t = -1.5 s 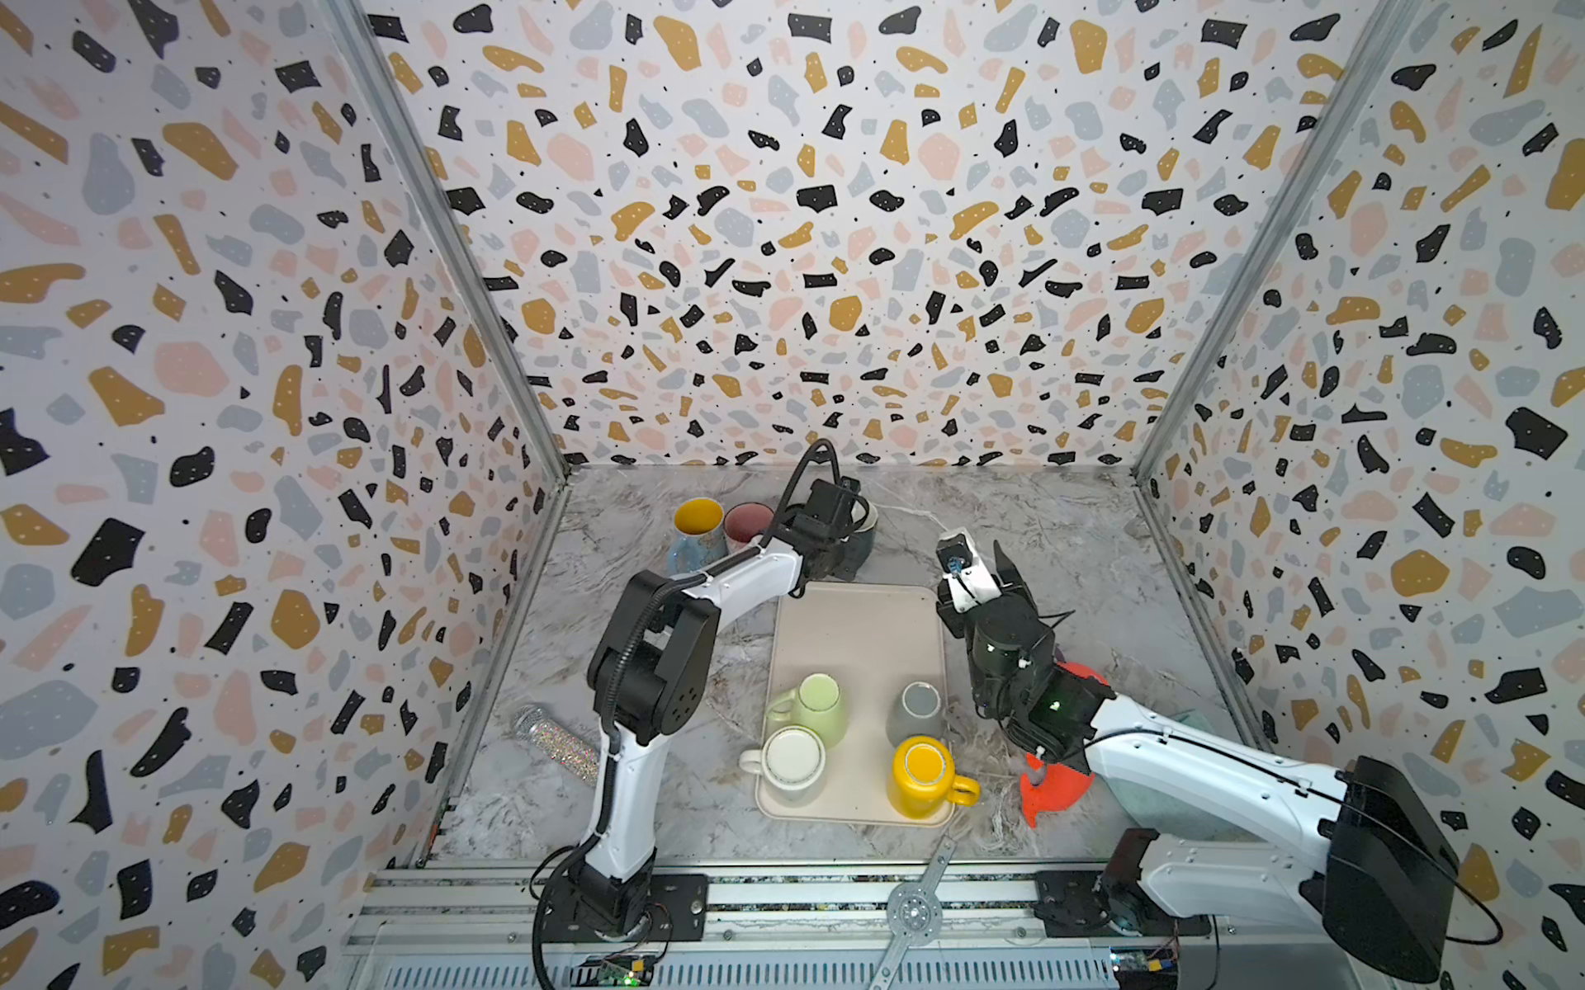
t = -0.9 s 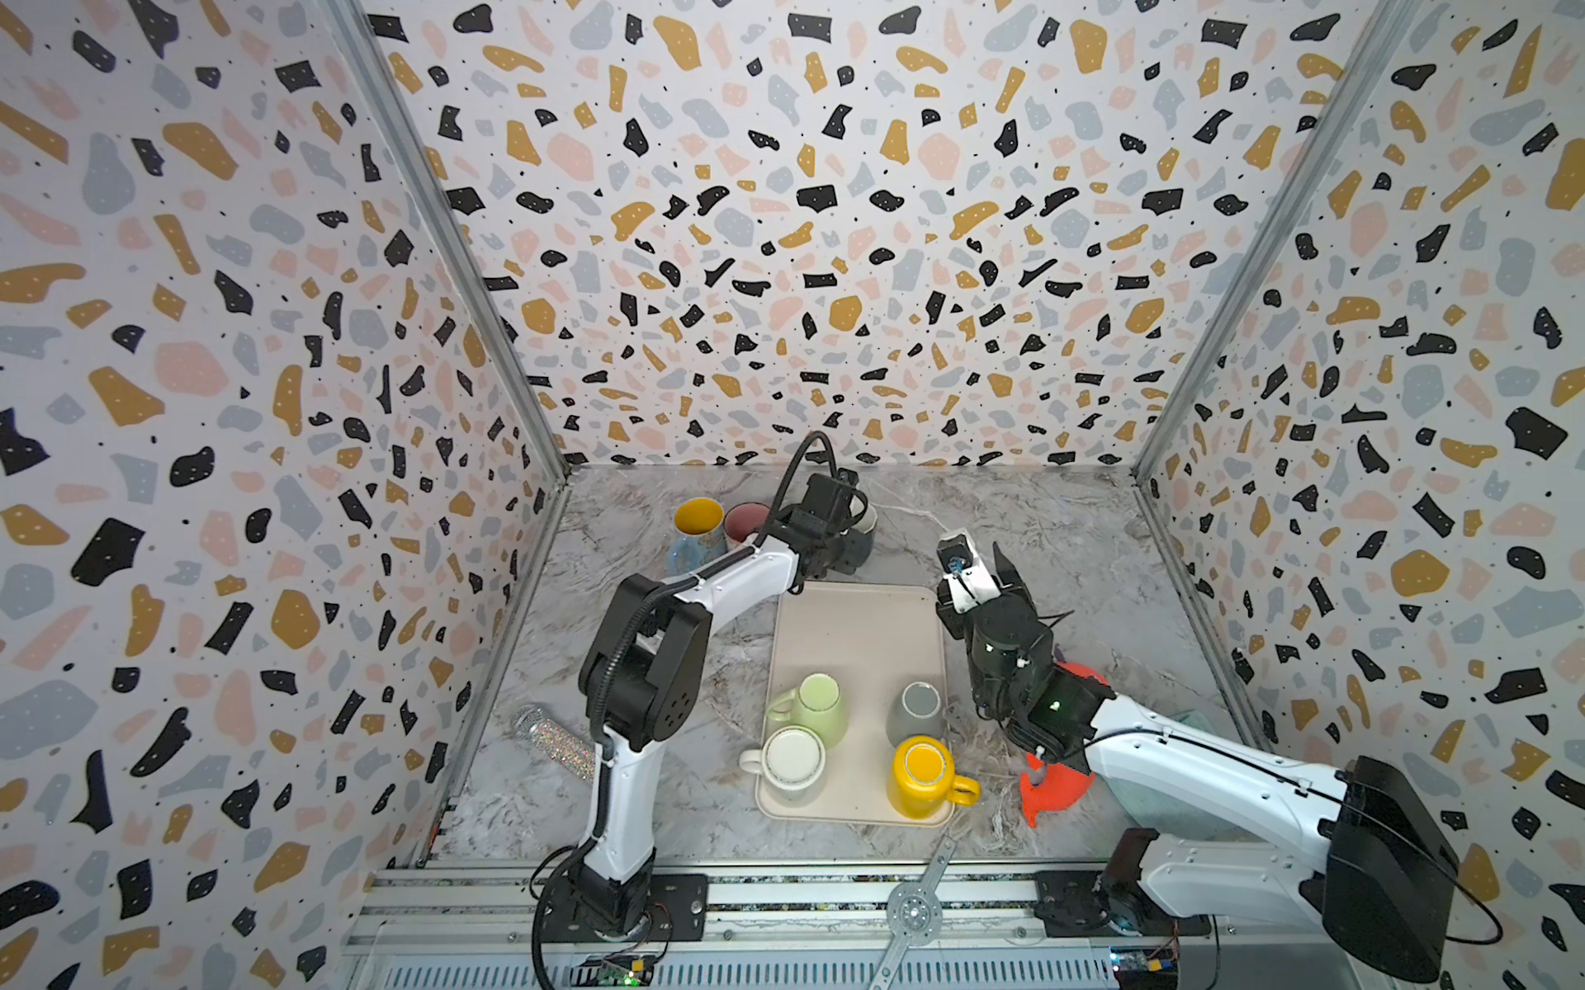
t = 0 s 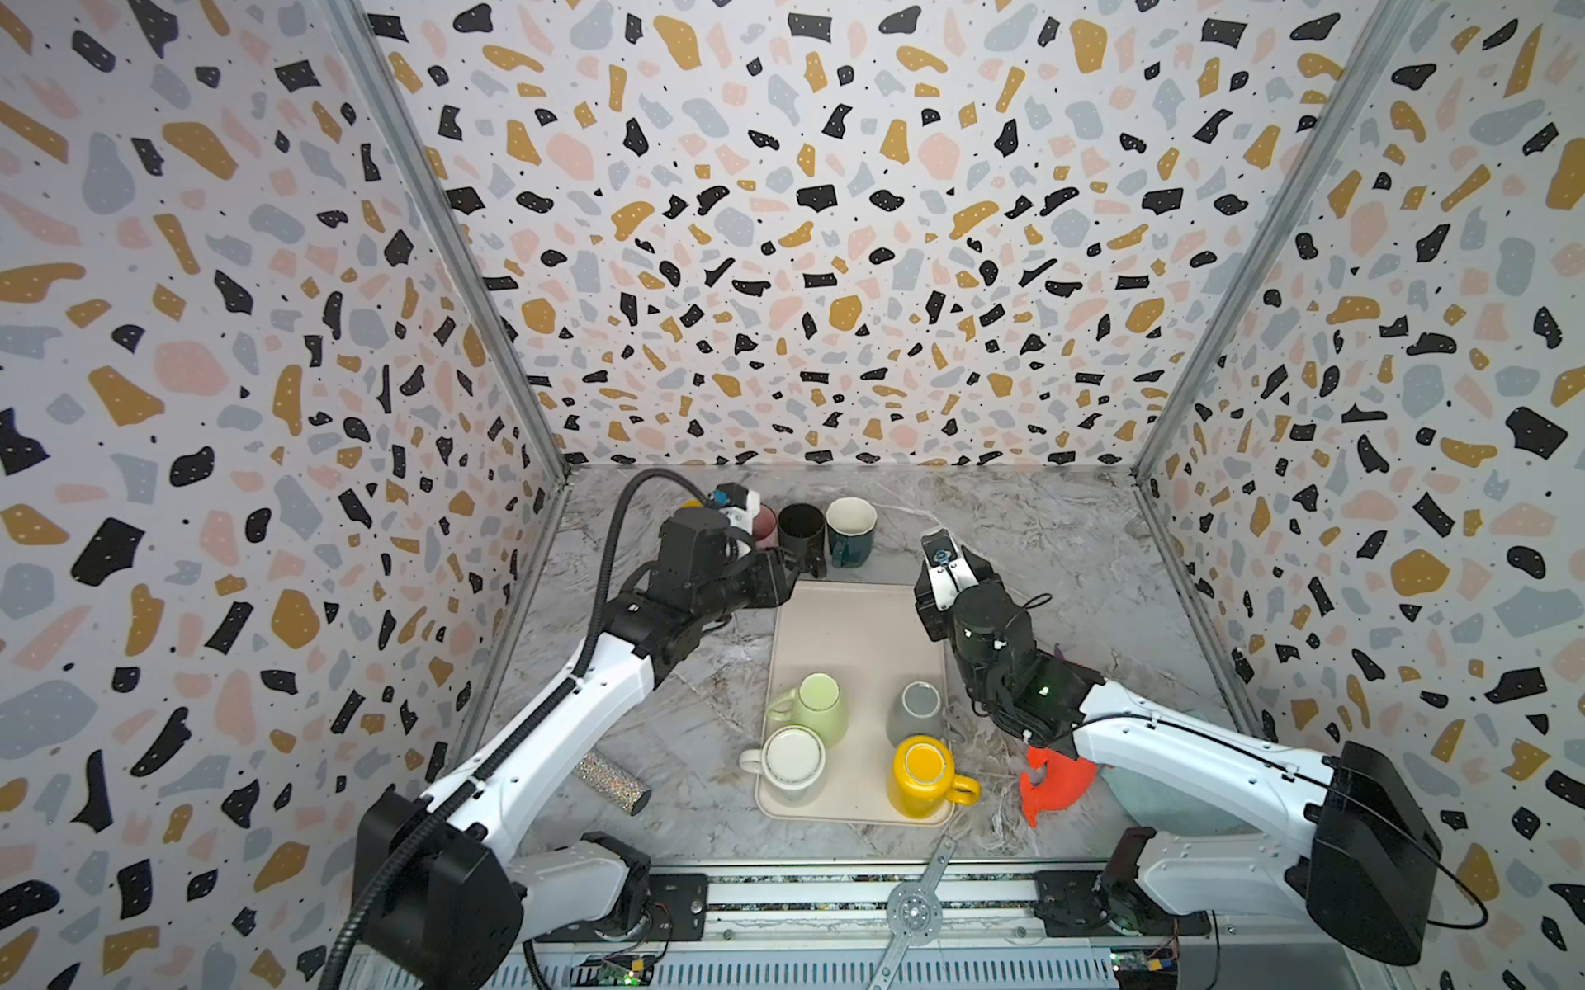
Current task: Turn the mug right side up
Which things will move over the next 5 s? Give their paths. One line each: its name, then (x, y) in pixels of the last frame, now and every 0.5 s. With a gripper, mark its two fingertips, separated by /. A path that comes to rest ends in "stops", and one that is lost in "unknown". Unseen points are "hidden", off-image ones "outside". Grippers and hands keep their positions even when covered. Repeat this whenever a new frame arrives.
robot's left gripper: (778, 566)/(801, 563) (763, 629)/(772, 608) (756, 693)/(759, 668) (765, 700)/(769, 675) (769, 711)/(774, 686) (773, 710)/(778, 685) (779, 694)/(782, 671) (785, 682)/(788, 661) (789, 680)/(792, 662) (797, 675)/(799, 664) (812, 649)/(813, 646)
robot's right gripper: (927, 564)/(962, 553) (922, 571)/(959, 560) (922, 573)/(959, 562) (913, 583)/(949, 571) (908, 581)/(943, 569) stops

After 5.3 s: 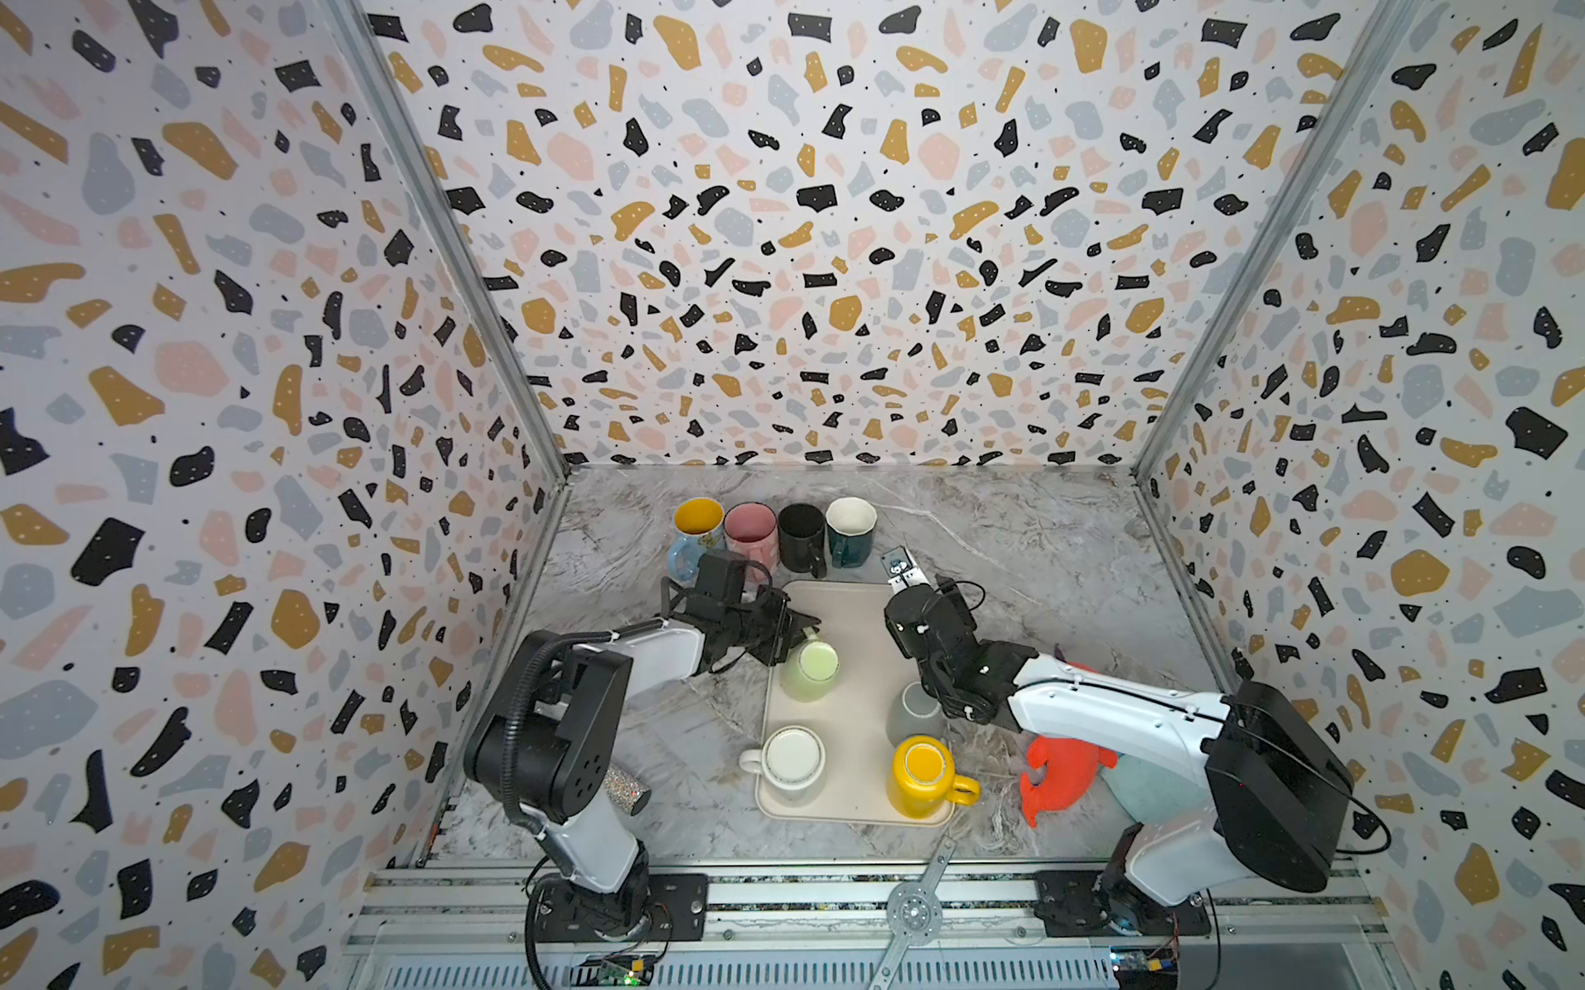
light green mug: (810, 666) (785, 614) (760, 584) (751, 573) (763, 595) (780, 604) stops
robot's left gripper: (816, 622)/(816, 620) (799, 563)/(800, 561) (791, 535)/(793, 535) (816, 559)/(819, 560) (815, 578)/(817, 578) (838, 610)/(840, 611) (843, 613)/(844, 615) (842, 605)/(844, 606) (847, 607)/(849, 608) stops
robot's right gripper: (905, 592)/(940, 579) (907, 596)/(941, 583) (905, 587)/(938, 573) (902, 543)/(935, 530) (875, 534)/(904, 512) (857, 562)/(876, 534) (846, 605)/(857, 576) (841, 616)/(850, 592) (827, 619)/(833, 600) (823, 613)/(824, 608) (818, 610)/(820, 605)

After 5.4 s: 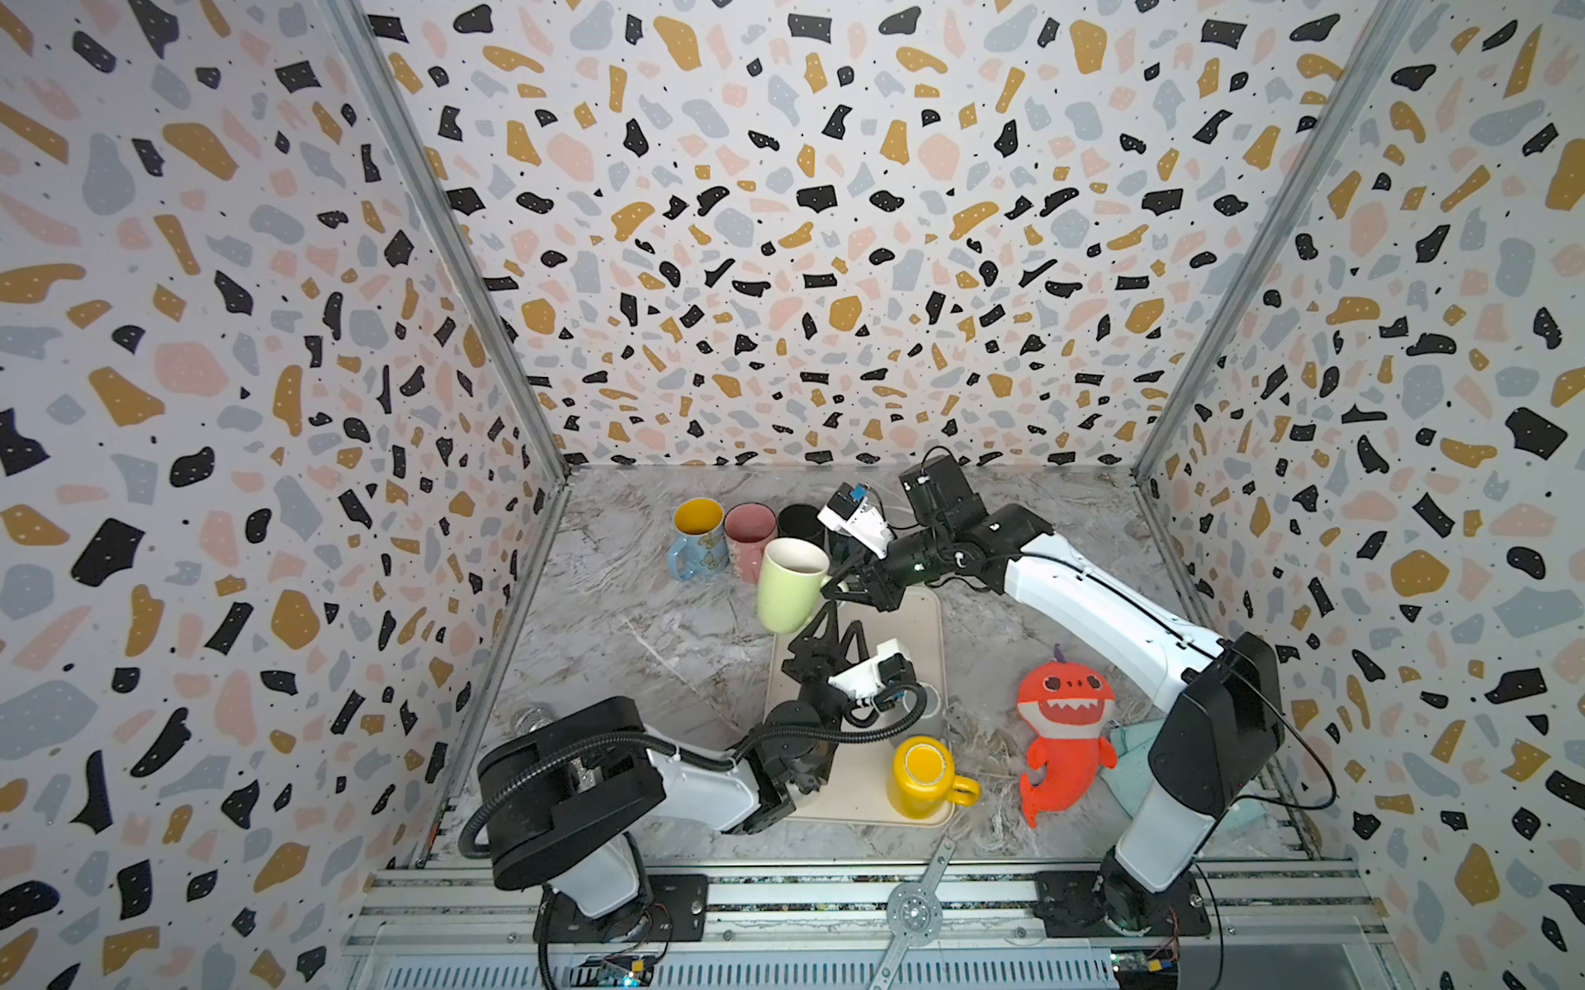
light green mug: (792, 587) (835, 582) (872, 565) (909, 542) stops
robot's left gripper: (835, 601)/(858, 619) (816, 582)/(846, 597) (730, 513)/(777, 515) (704, 498)/(747, 495) (720, 513)/(756, 510) (726, 515)/(760, 511) (726, 515)/(760, 511) (724, 515)/(758, 510) (723, 515)/(757, 510) (717, 519)/(752, 513) (708, 527)/(743, 518)
robot's right gripper: (826, 592)/(828, 588) (855, 590)/(859, 587) (894, 577)/(899, 574) (922, 549)/(928, 547) (919, 541)/(926, 540) (913, 544)/(919, 543) (915, 551)/(921, 550) (911, 553)/(923, 550) (912, 557)/(934, 552) (950, 571)/(965, 582) (954, 651)/(964, 673)

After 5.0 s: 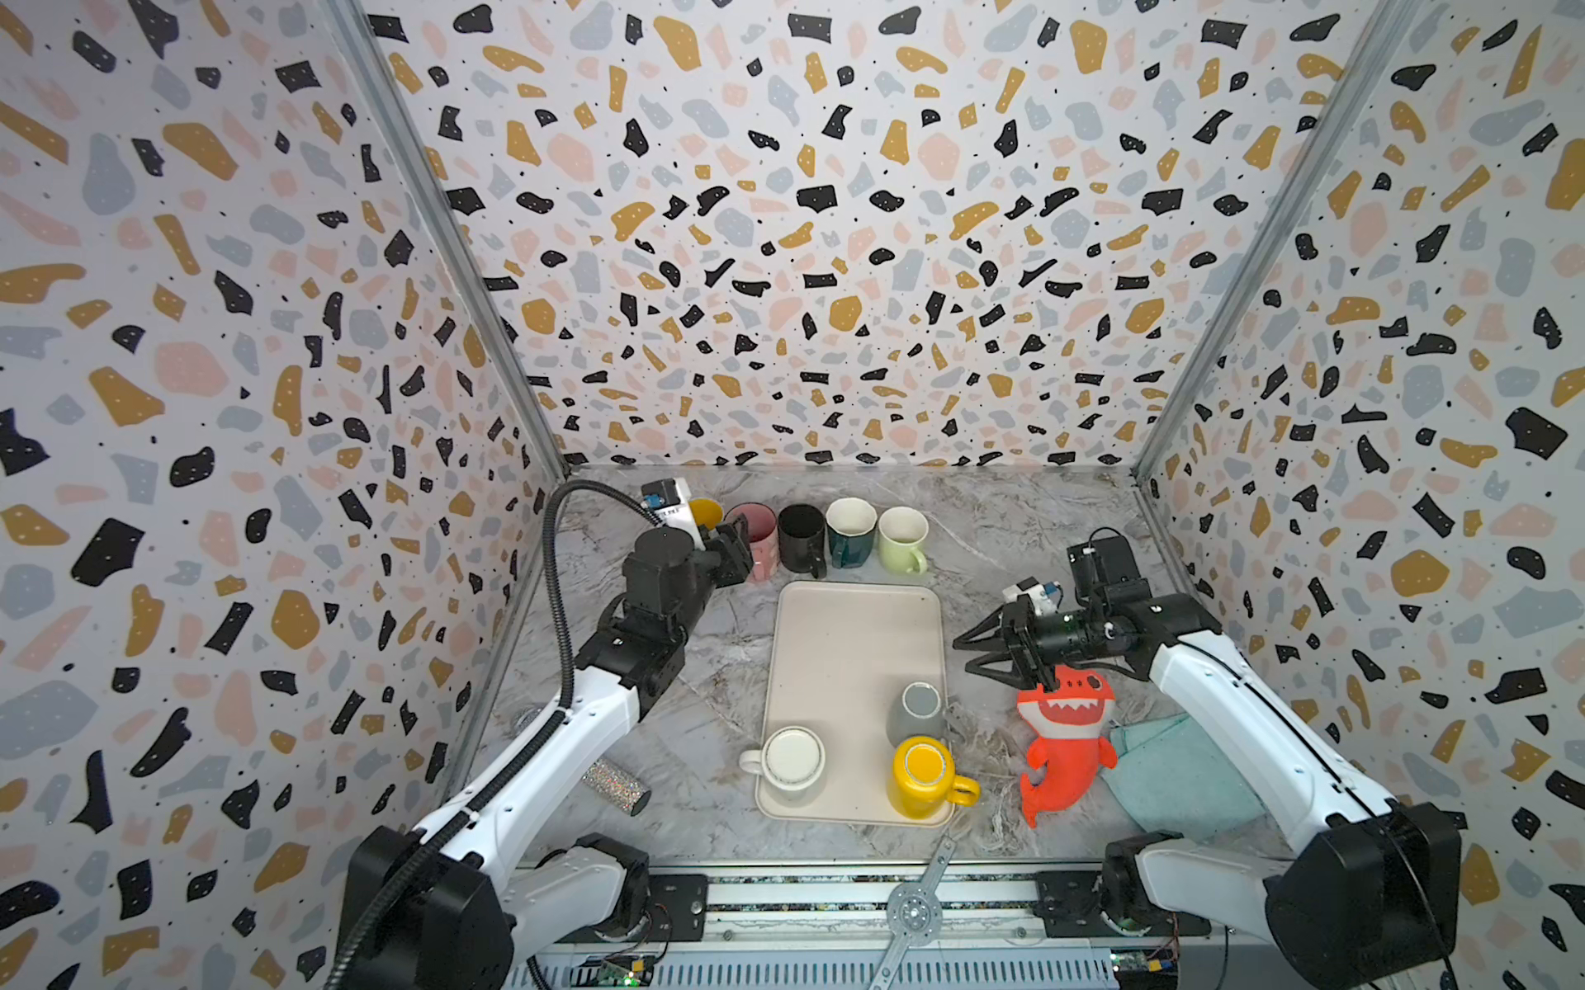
gray mug: (919, 715) (919, 715) (919, 715) (914, 710) (899, 706) (892, 705) (892, 705) (890, 707) (885, 712) stops
robot's right gripper: (954, 646)/(964, 667) (967, 726)/(979, 749) (958, 729)/(973, 750) (943, 725)/(958, 744) (927, 709)/(941, 726) (922, 696)/(936, 713) (925, 675)/(938, 692) (912, 669)/(928, 689) (905, 678)/(923, 700) (894, 676)/(912, 697) (889, 679)/(902, 694)

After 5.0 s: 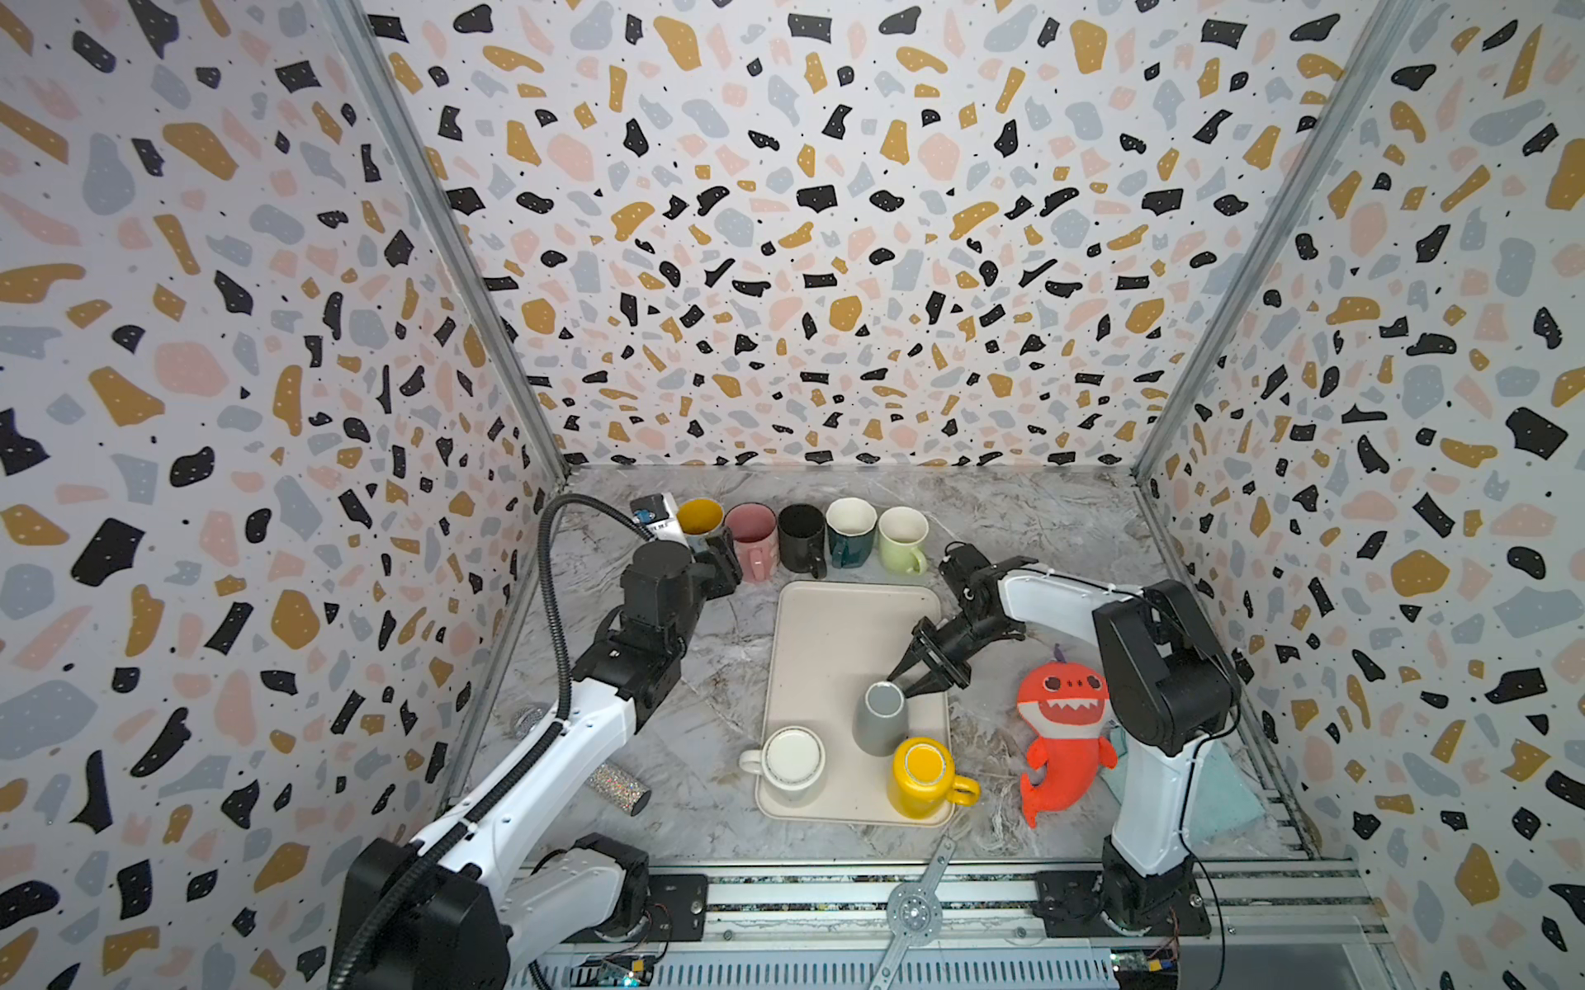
gray mug: (882, 718) (888, 704) (895, 689) (892, 657) (896, 626) (907, 604) (913, 571) stops
robot's left gripper: (687, 541)/(727, 530) (684, 543)/(724, 531) (685, 544)/(725, 532) (689, 539)/(729, 529) (720, 508)/(757, 502) (783, 503)/(810, 505) (836, 551)/(858, 565) (852, 569)/(871, 583) (867, 580)/(870, 582) (867, 572)/(870, 574) (870, 567)/(874, 568)
robot's right gripper: (889, 679)/(902, 694) (880, 665)/(883, 670) (872, 653)/(874, 656) (865, 622)/(866, 625) (863, 589)/(865, 590) (864, 607)/(866, 605) (868, 593)/(871, 589) (858, 594)/(860, 591) (857, 596)/(860, 593) (861, 594)/(872, 582) (919, 577)/(937, 564)

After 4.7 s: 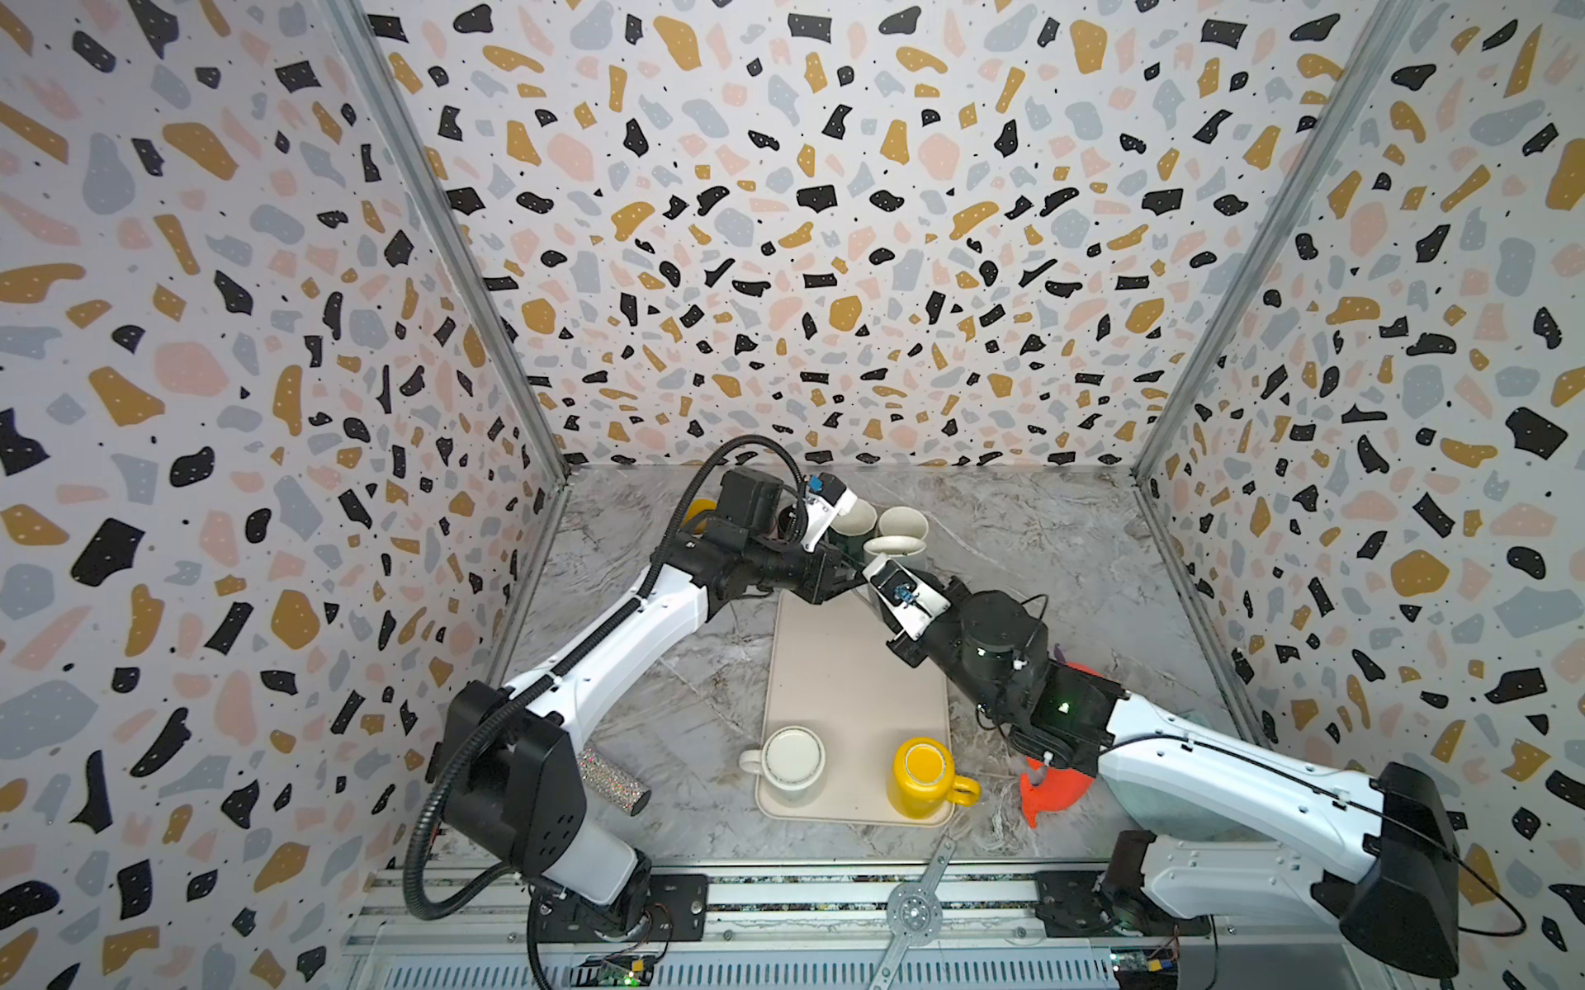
gray mug: (894, 564) (923, 562) (957, 562) (961, 558) (963, 553) stops
robot's left gripper: (865, 575)/(868, 577) (904, 561)/(908, 562) (941, 572)/(945, 574) (951, 557)/(956, 559) (951, 562)/(955, 564) (946, 556)/(951, 558) (941, 554)/(945, 556) (935, 559)/(947, 564) (927, 550)/(943, 556) (856, 502)/(884, 509) (783, 501)/(821, 505)
robot's right gripper: (877, 580)/(893, 565) (958, 565)/(979, 555) (977, 563)/(1000, 552) (1003, 556)/(1028, 547) (1003, 558)/(1027, 549) (1003, 559)/(1028, 551) (996, 561)/(1021, 552) (989, 562)/(1016, 553) (973, 566)/(1006, 554) (941, 589)/(959, 588) (961, 765)/(985, 779)

